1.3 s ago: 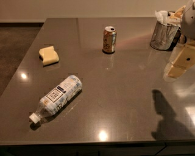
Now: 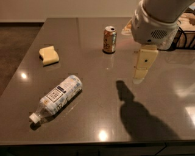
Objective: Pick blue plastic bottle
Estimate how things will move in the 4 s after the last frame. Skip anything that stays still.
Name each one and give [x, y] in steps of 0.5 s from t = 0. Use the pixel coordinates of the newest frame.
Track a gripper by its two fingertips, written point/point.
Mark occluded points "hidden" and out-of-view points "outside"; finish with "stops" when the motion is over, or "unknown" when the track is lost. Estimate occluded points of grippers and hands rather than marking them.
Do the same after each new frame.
blue-labeled plastic bottle: [58, 98] [58, 98] [58, 98] [58, 98] [58, 98] [58, 100] [59, 94] [61, 80] [67, 64]
robot gripper: [137, 81]/[123, 33] [117, 89]/[99, 45] [100, 97]/[77, 58] [88, 106]/[62, 69] [85, 110]/[56, 77] [76, 106]/[62, 86] [74, 98]/[66, 83] [77, 85]/[70, 70] [84, 70]/[78, 55]

